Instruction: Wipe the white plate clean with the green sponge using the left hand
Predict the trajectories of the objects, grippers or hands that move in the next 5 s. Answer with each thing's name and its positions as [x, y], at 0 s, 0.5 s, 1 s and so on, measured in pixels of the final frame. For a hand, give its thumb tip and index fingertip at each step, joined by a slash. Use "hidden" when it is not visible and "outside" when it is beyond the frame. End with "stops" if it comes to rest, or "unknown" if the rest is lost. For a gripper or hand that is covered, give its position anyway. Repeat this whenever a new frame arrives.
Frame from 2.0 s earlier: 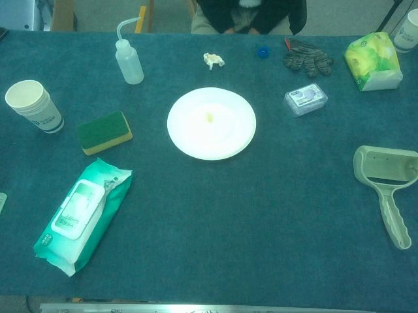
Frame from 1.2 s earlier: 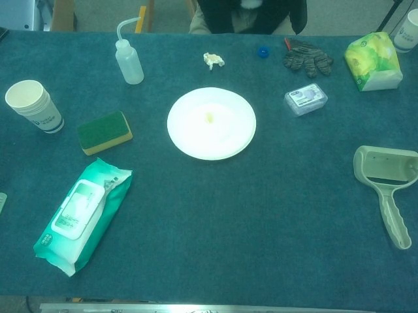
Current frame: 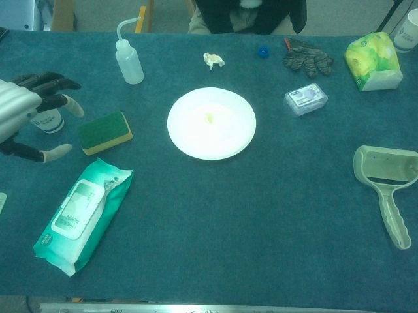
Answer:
green and yellow sponge: [104, 133] [104, 133] [104, 133] [104, 133] [104, 133] [104, 133] [106, 134] [108, 130] [125, 112] [157, 111] [177, 108]
left robot hand: [71, 147]/[82, 115] [96, 141]/[98, 115] [105, 143]/[108, 114] [101, 148]/[110, 114] [95, 150]/[105, 114] [91, 151]/[97, 118] [97, 150]/[99, 119] [92, 143]/[106, 114] [106, 125]/[125, 93] [138, 121]/[159, 91] [158, 116]/[181, 89]

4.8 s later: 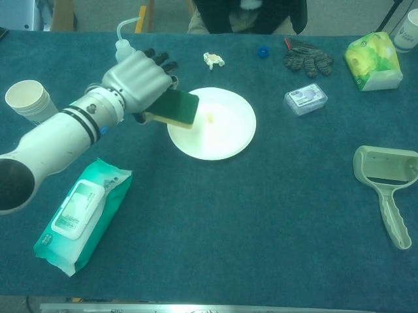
green and yellow sponge: [171, 108] [187, 110] [196, 115] [203, 119] [194, 112] [189, 109] [196, 116] [189, 111] [198, 108] [200, 113] [191, 110]
left robot hand: [152, 117]/[174, 89] [168, 116]/[191, 91] [177, 120]/[200, 96] [184, 122]/[209, 99] [175, 115]/[200, 93] [171, 111]/[196, 89] [179, 118]/[203, 95] [172, 112]/[195, 90] [181, 111]/[204, 88] [183, 115]/[207, 93] [174, 111]/[198, 90]

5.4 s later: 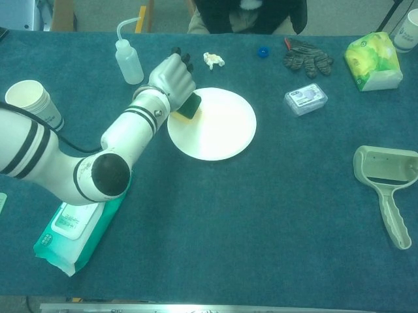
green and yellow sponge: [180, 104] [180, 99] [194, 111] [200, 112] [192, 111] [177, 105] [160, 98] [132, 102] stops
left robot hand: [163, 105]/[187, 84] [163, 103]/[186, 79] [177, 113]/[201, 91] [183, 114]/[206, 92] [175, 113]/[198, 91] [160, 108]/[182, 85] [144, 103]/[165, 78] [114, 108]/[134, 82] [109, 109]/[131, 76] [104, 93]/[124, 54] [79, 89]/[96, 44]

